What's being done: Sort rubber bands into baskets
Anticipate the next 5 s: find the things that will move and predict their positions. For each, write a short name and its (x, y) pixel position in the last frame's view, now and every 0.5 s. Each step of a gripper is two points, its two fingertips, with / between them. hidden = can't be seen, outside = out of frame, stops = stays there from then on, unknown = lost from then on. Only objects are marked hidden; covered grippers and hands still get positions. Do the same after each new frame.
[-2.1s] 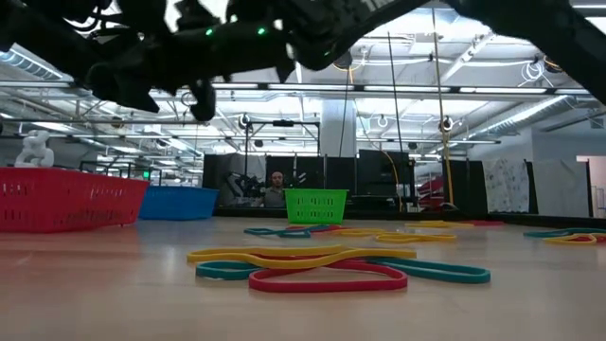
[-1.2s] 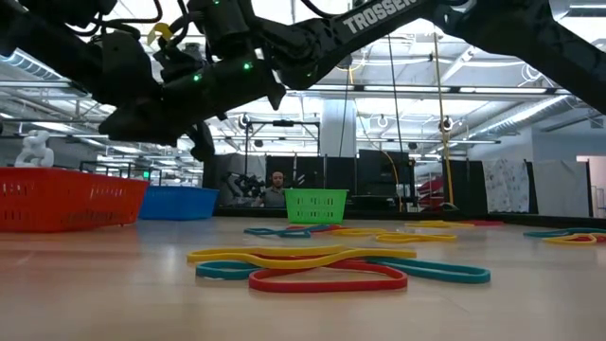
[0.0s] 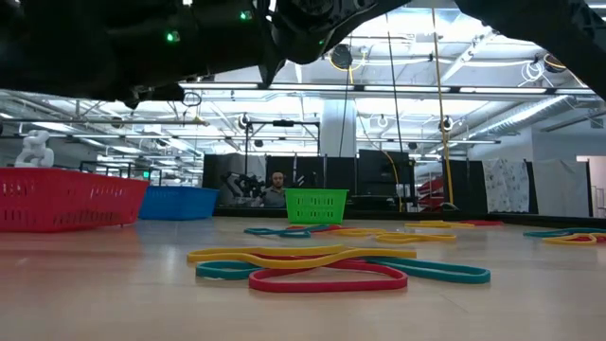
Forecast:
robot's left gripper: (183, 98)/(182, 93) (176, 118)/(175, 113) (172, 124)/(169, 119) (170, 121)/(167, 116) (171, 122)/(168, 117) (166, 130)/(163, 126) (166, 130)/(163, 125) (166, 130)/(162, 126) (163, 135)/(159, 131) (162, 136)/(159, 132) (166, 131)/(170, 132)
robot's right gripper: outside outside outside outside outside outside outside outside outside outside (48, 49)/(48, 49)

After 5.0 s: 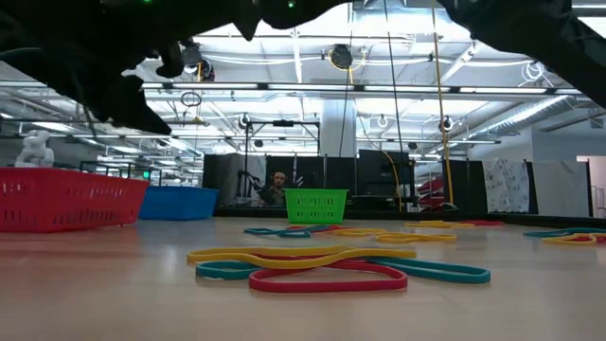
teal rubber band: (47, 87) (83, 119) (95, 131) hidden hidden hidden hidden hidden hidden hidden hidden
teal rubber band: (286, 231) (286, 231) (286, 231) (286, 231) (286, 231) (286, 231) (286, 231) (286, 231) (283, 232) (206, 171) (79, 68)
robot's left gripper: (166, 131)/(170, 132) (148, 141)/(153, 144) (148, 143)/(153, 145) (149, 144)/(154, 146) (155, 150)/(158, 151) (162, 92)/(154, 82) (135, 52)/(119, 40) (146, 71)/(133, 64) (161, 92)/(155, 89) (160, 95)/(156, 94) (157, 112)/(161, 112)
robot's right gripper: (48, 49)/(48, 49) (81, 74)/(81, 74) (89, 89)/(89, 89) (76, 91)/(94, 97) (199, 67)/(210, 76) (322, 55)/(330, 68) (269, 140)/(274, 142) (291, 225)/(289, 221) (292, 254)/(292, 251) (259, 203)/(259, 203) (81, 39)/(81, 39)

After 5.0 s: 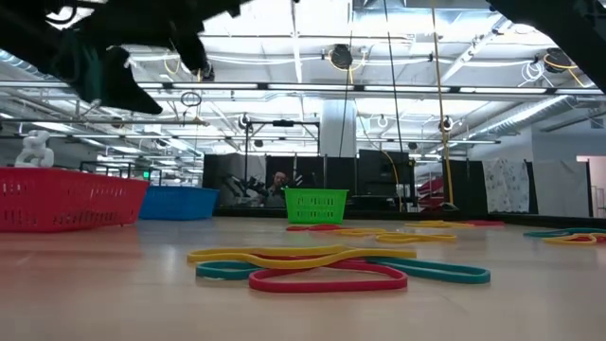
teal rubber band: (79, 68) (77, 101) (83, 134) (87, 153) hidden hidden hidden hidden hidden hidden hidden
robot's left gripper: (157, 112)/(161, 112) (139, 116)/(146, 117) (139, 117)/(145, 117) (140, 118)/(146, 118) (155, 122)/(159, 121) (168, 99)/(165, 93) (156, 77)/(146, 67) (155, 48)/(139, 34) (161, 52)/(145, 40) (184, 92)/(173, 86) (166, 109)/(156, 105)
robot's right gripper: (81, 39)/(81, 39) (71, 79)/(71, 79) (84, 122)/(84, 122) (86, 137)/(96, 141) (108, 117)/(122, 125) (266, 82)/(275, 94) outside/(356, 29) (502, 79)/(497, 83) (582, 186)/(575, 182) (570, 228)/(559, 224) (592, 246)/(580, 245)

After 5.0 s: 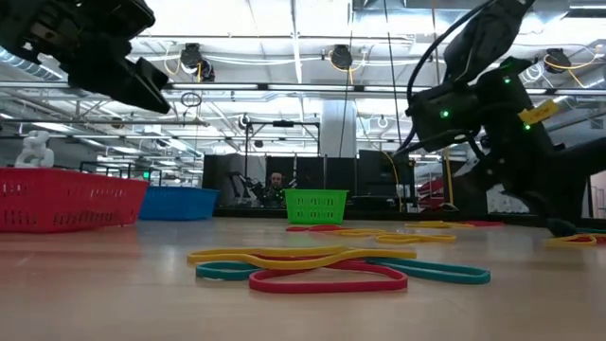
teal rubber band: (576, 228) (550, 210) (397, 156) (243, 102) (125, 92) (78, 124) (80, 151) hidden hidden hidden hidden
robot's left gripper: (166, 109)/(156, 105) (157, 83)/(148, 78) (161, 103)/(159, 102) (155, 101)/(159, 103) (139, 109)/(146, 111) (156, 100)/(162, 99) (157, 58)/(159, 52) (126, 31)/(126, 21) (114, 39)/(113, 30) (110, 38)/(109, 28) (107, 34)/(103, 21)
robot's right gripper: (592, 246)/(580, 245) (530, 201)/(530, 201) (393, 103)/(393, 103) (230, 10)/(230, 10) (131, 71)/(131, 71) (67, 100)/(67, 100) (79, 143)/(82, 144) (77, 148)/(90, 152) (95, 132)/(109, 137) (113, 120)/(125, 129) (301, 119)/(300, 136)

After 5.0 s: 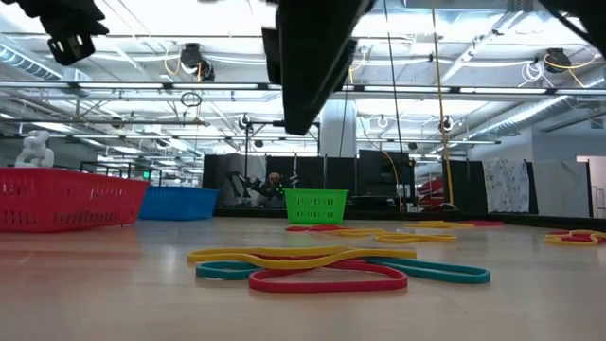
teal rubber band: (343, 270) (343, 270) (343, 270) (341, 201) (340, 132) (280, 87) (132, 80) (70, 110) (95, 157) hidden hidden
yellow rubber band: (301, 257) (301, 257) (301, 257) (290, 249) (279, 241) (275, 240) (281, 248) (284, 253) stops
red rubber band: (328, 278) (328, 278) (328, 278) (337, 276) (347, 275) (354, 275) (355, 278) stops
robot's left gripper: (107, 34)/(103, 21) (123, 30)/(117, 15) (130, 30)/(122, 14) (128, 26)/(119, 9) (128, 27)/(120, 10) (128, 27)/(119, 11) (134, 44)/(128, 32) (104, 45)/(99, 36) (105, 50)/(100, 42) stops
robot's right gripper: (301, 119)/(300, 136) (400, 144)/(392, 151) (466, 264)/(448, 253) (490, 298)/(487, 296) (403, 102)/(403, 102) outside outside (89, 59)/(89, 59) (89, 132)/(89, 132) (78, 130)/(89, 139) (107, 118)/(121, 127)

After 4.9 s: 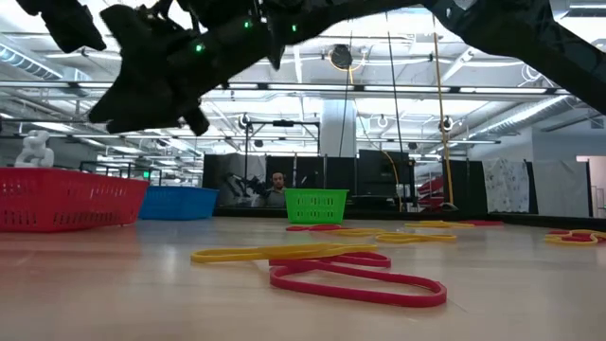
red rubber band: hidden hidden hidden hidden hidden hidden hidden hidden (71, 70) (132, 113) (192, 157)
robot's left gripper: (105, 51)/(101, 42) (74, 57)/(63, 40) outside outside outside outside outside outside outside (187, 66)/(187, 66) (191, 130)/(191, 130)
robot's right gripper: (91, 117)/(106, 127) (191, 84)/(200, 99) (184, 19)/(197, 35) (190, 2)/(202, 21) (190, 19)/(201, 35) (189, 18)/(201, 35) (191, 19)/(202, 35) (191, 18)/(203, 34) (195, 20)/(207, 36) (234, 93)/(238, 95) (280, 149)/(283, 146)

